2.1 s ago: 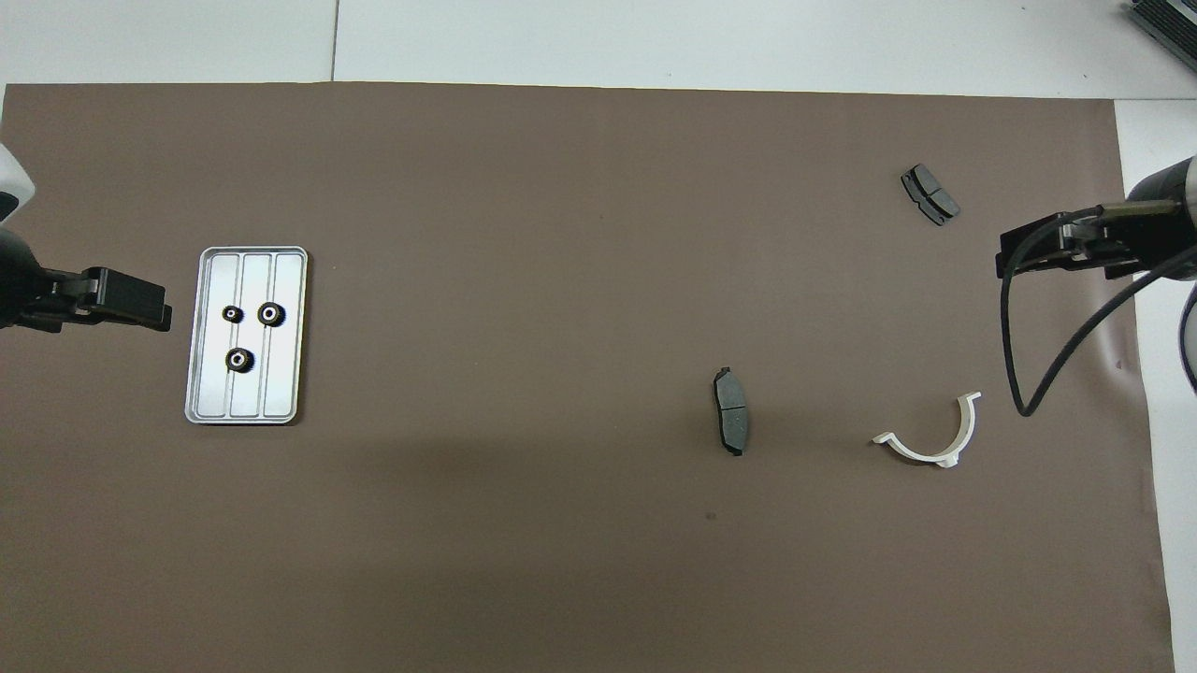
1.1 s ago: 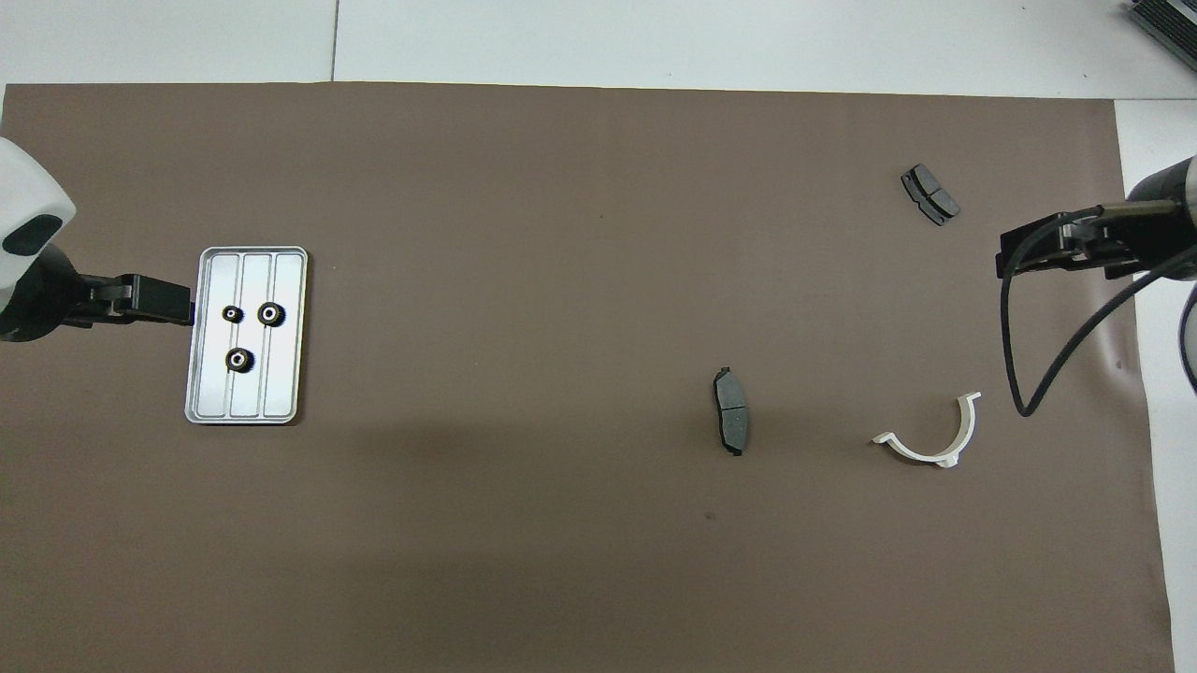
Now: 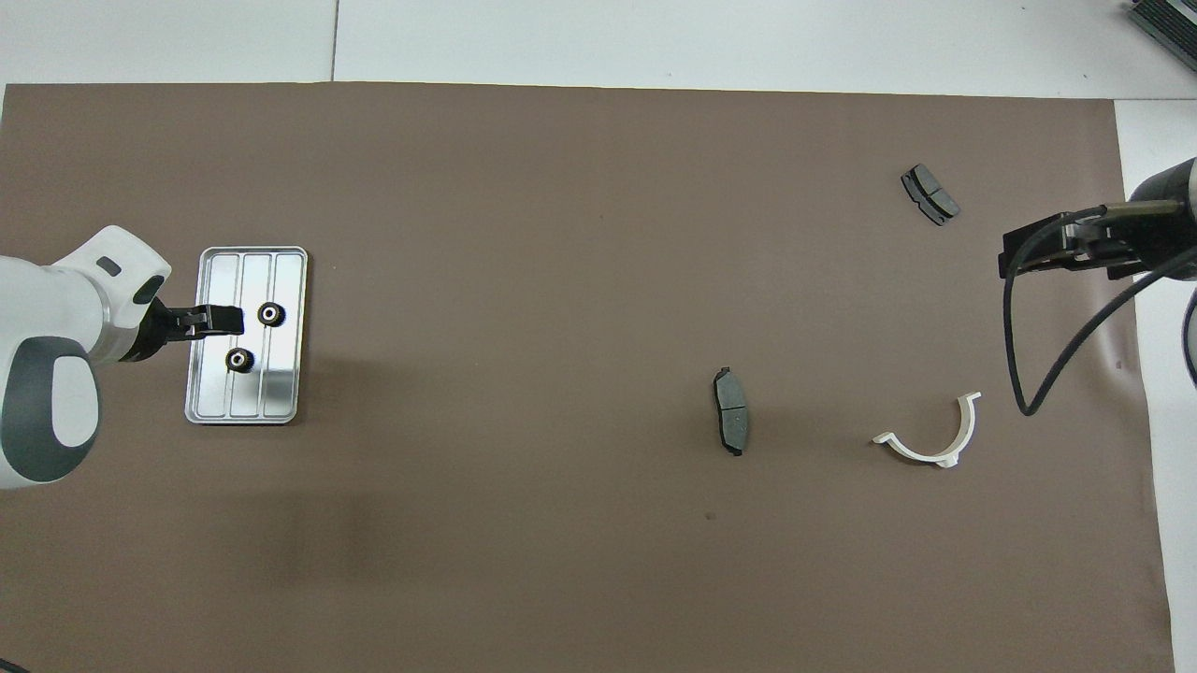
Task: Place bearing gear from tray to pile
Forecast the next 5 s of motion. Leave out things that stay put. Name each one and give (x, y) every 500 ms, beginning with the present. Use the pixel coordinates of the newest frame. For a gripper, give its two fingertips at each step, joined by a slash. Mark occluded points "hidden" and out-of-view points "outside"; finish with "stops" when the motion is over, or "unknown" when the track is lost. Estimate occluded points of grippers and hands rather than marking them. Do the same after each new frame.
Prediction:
black bearing gear: (239, 359) (239, 359) (239, 359) (239, 359) (240, 358) (249, 327) (348, 322) hidden hidden (584, 325) (584, 325)
robot's left gripper: (244, 332)/(175, 343) (259, 343)/(202, 352) (259, 347)/(219, 354) (257, 348)/(222, 354) (250, 352)/(227, 356) (256, 317)/(229, 321) (456, 306)/(431, 314) (586, 312)/(564, 321) (594, 310)/(552, 328) (454, 240)/(392, 283) (277, 245)/(216, 284)
robot's right gripper: (1110, 266)/(1007, 265) (1109, 266)/(1007, 265) (1109, 266)/(1007, 265) (1109, 266)/(1007, 265) (1110, 266)/(1007, 265) (1110, 267)/(1007, 266) (1110, 271)/(1007, 271) (1107, 275)/(1004, 275) (1090, 262)/(990, 263) (991, 224)/(904, 228) (799, 227)/(725, 228)

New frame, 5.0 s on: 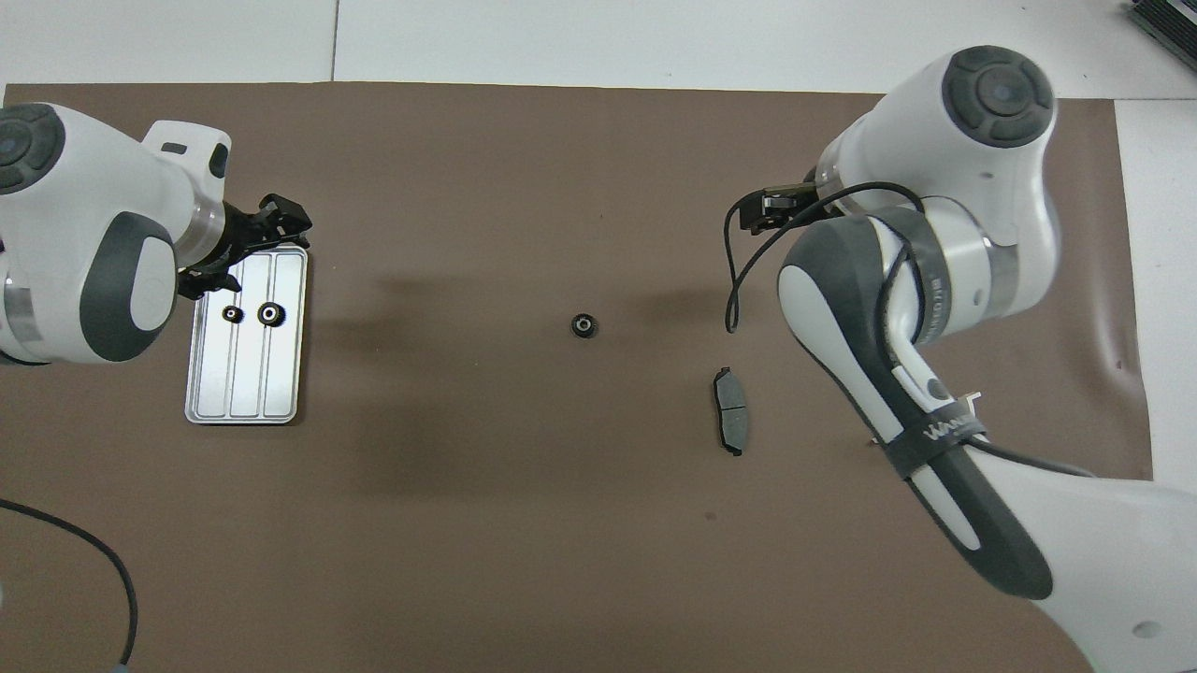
black bearing gear: (584, 325) hidden hidden hidden hidden hidden hidden hidden hidden hidden (920, 240)
small black bearing gear: (232, 312) (232, 312) (232, 312) (232, 312) (232, 312) (236, 298) (275, 262) (352, 254) hidden hidden hidden
robot's left gripper: (281, 244)/(220, 283) (258, 285)/(202, 320) (247, 299)/(207, 324) (247, 304)/(217, 322) (240, 308)/(224, 318) (240, 298)/(225, 307) (265, 261)/(247, 268) (363, 253)/(345, 261) (463, 256)/(446, 264) (604, 266)/(588, 273) (610, 279)/(595, 286)
robot's right gripper: (804, 226)/(730, 227) (666, 263)/(597, 266) (615, 289)/(548, 293) (617, 304)/(554, 309) (610, 323)/(549, 327) (605, 333)/(562, 336) (593, 335)/(575, 336) (634, 301)/(616, 301) (787, 234)/(768, 237) (890, 230)/(872, 235) (933, 252)/(916, 257)

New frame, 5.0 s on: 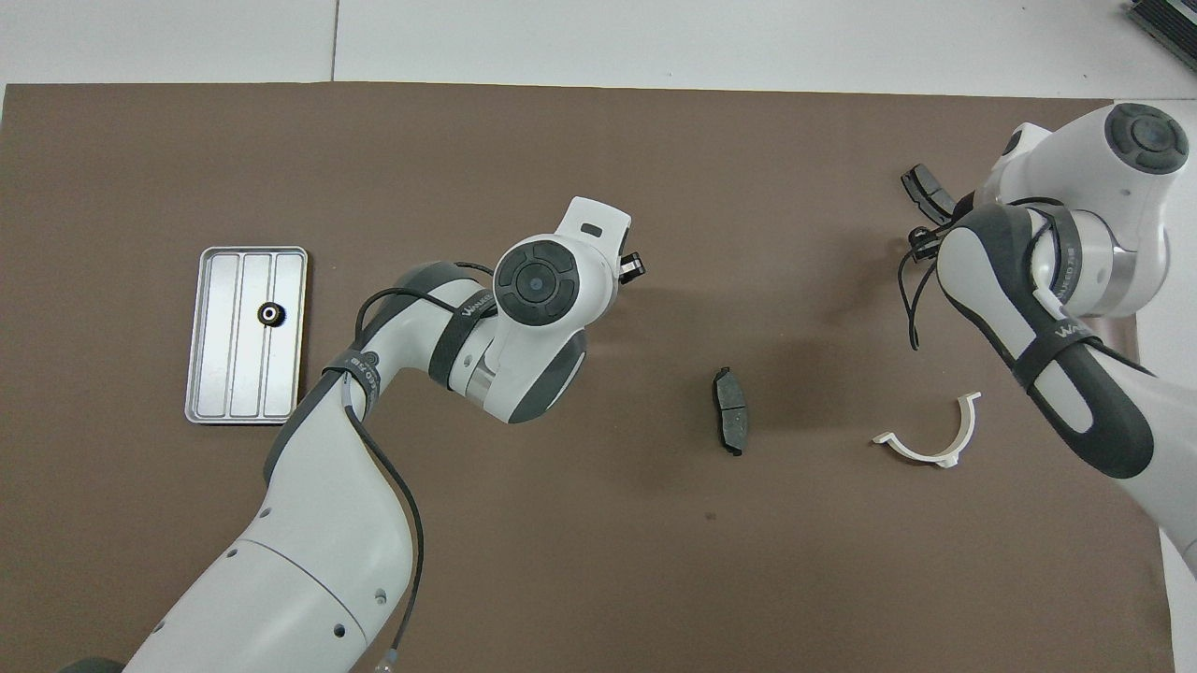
black bearing gear: (271, 314) (271, 314) hidden (271, 314) (271, 314) (271, 314) (271, 314) (292, 300) (329, 275) hidden hidden
robot's left gripper: (610, 279)/(595, 286) (592, 242)/(536, 273) (378, 207)/(315, 249) (280, 251)/(223, 293) (278, 289)/(235, 323) (285, 302)/(252, 327) (277, 309)/(258, 324) (266, 284)/(244, 297) (333, 265)/(307, 276) (446, 274)/(420, 283) (583, 289)/(560, 298)
robot's right gripper: (933, 251)/(916, 257) (933, 256)/(905, 266) (903, 238)/(842, 255) (744, 254)/(678, 262) (658, 285)/(594, 289) (634, 275)/(575, 278) (624, 288)/(577, 291) (617, 291)/(586, 293) (610, 290)/(594, 291) (645, 266)/(629, 268) (771, 223)/(755, 225)

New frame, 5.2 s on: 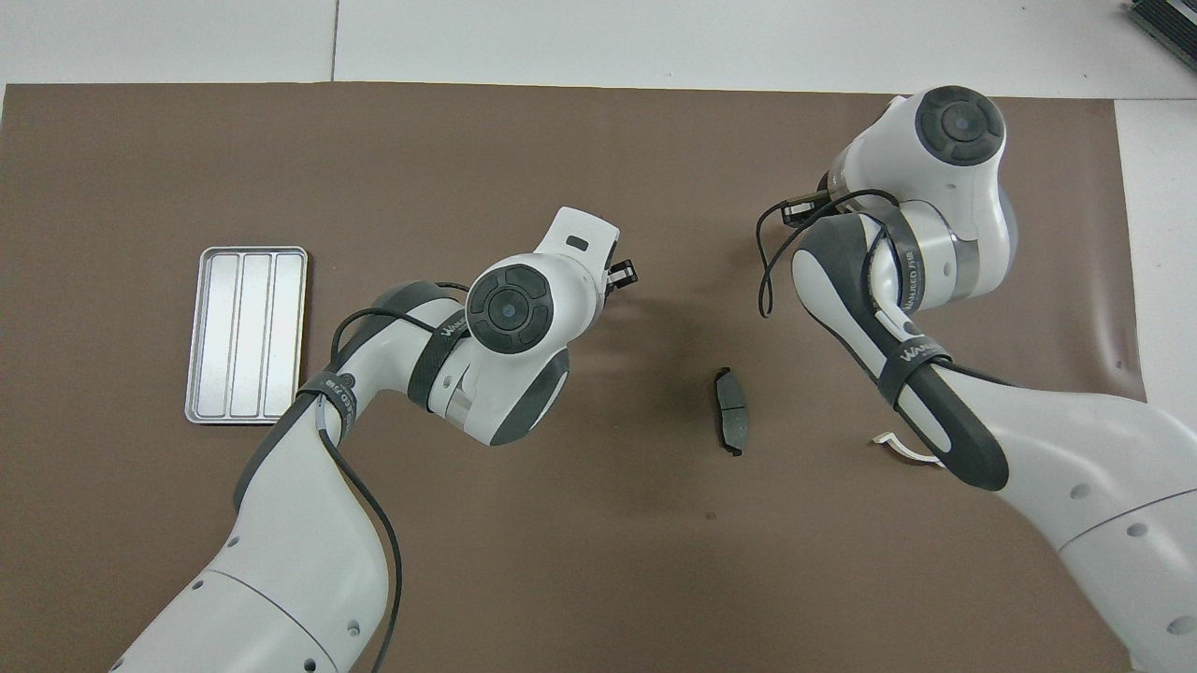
robot's left gripper: (605, 280)/(583, 289) (627, 282)/(583, 301) (551, 245)/(488, 276) (359, 255)/(287, 264) (244, 284)/(162, 276) (192, 315)/(94, 303) (175, 314)/(73, 303) (172, 318)/(70, 307) (180, 323)/(79, 311) (153, 318)/(50, 311) (156, 321)/(53, 313)
robot's right gripper: (817, 218)/(801, 220) (870, 236)/(854, 238) (877, 290)/(860, 292) (894, 289)/(839, 294) (784, 267)/(717, 267) (670, 284)/(604, 281) (630, 290)/(569, 286) (624, 292)/(576, 289) (622, 296)/(584, 293) (619, 295)/(590, 293) (621, 294)/(597, 292)

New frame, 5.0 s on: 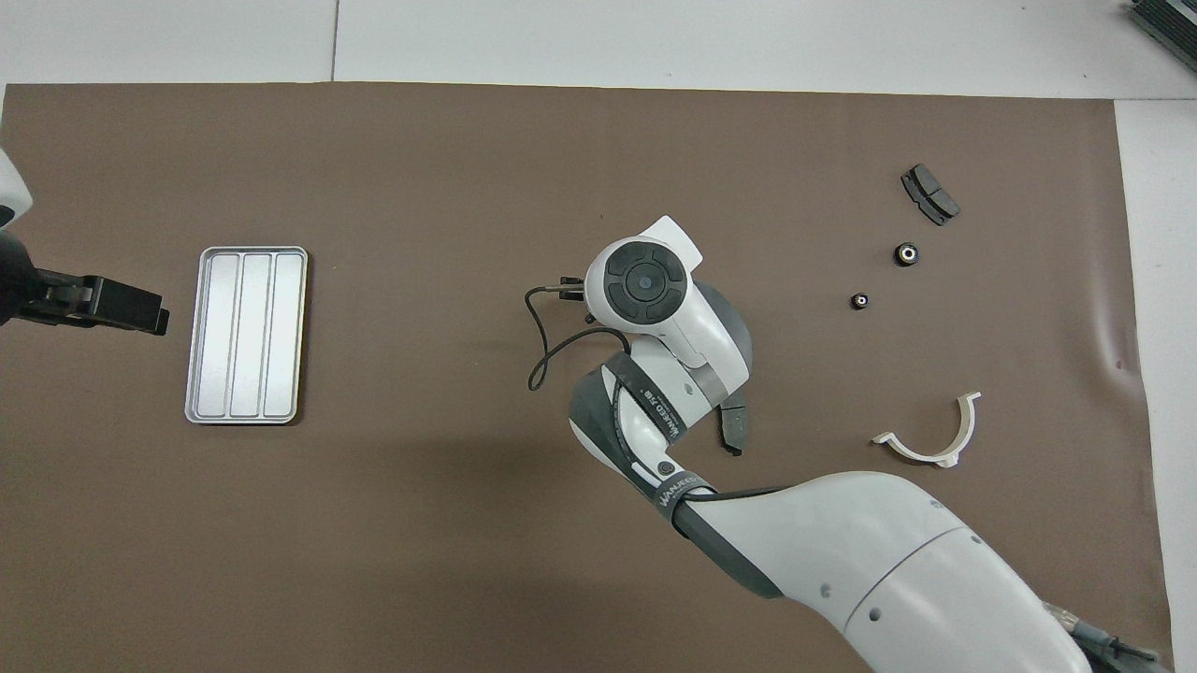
robot's right gripper: (621, 294)/(597, 292) (685, 253)/(661, 253) (803, 207)/(779, 211) (844, 191)/(821, 194) (847, 187)/(817, 191) (866, 184)/(814, 191) (930, 196)/(867, 203) (1056, 242)/(968, 248) (1084, 297)/(979, 301) (1032, 323)/(927, 319) (1050, 324)/(944, 317)

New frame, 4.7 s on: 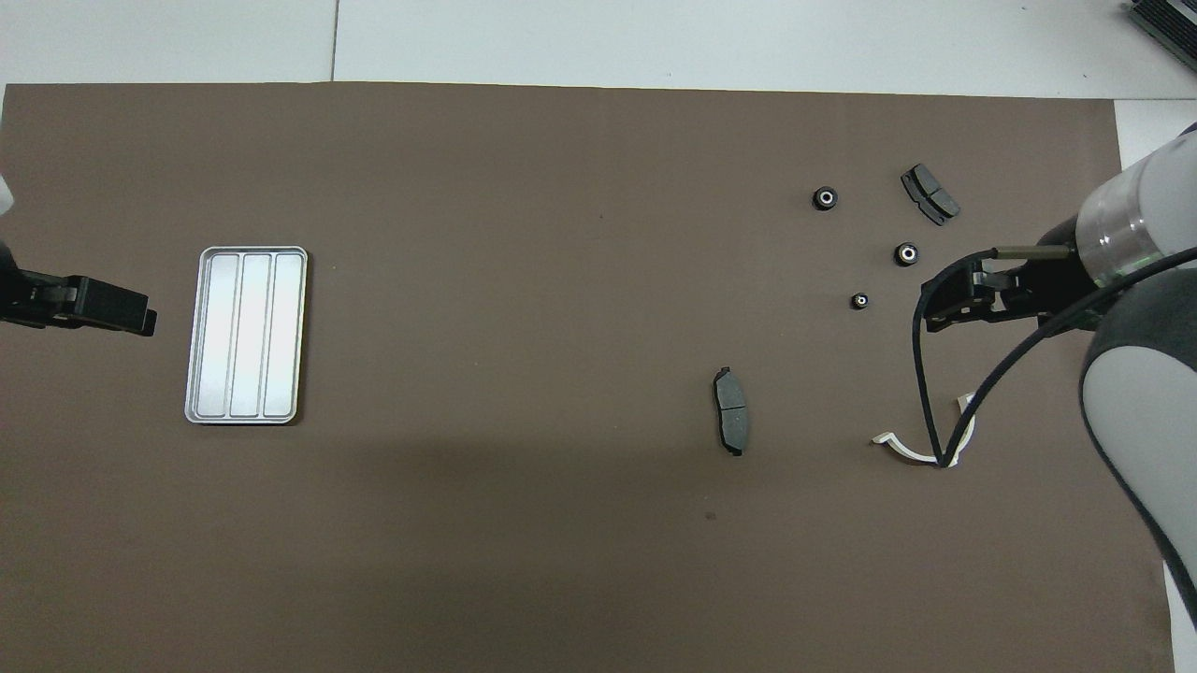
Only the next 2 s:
robot's right gripper: (1039, 324)/(934, 319) (1052, 323)/(947, 317) (1112, 308)/(1008, 303) (1175, 288)/(1071, 283) (1166, 287)/(1062, 284)

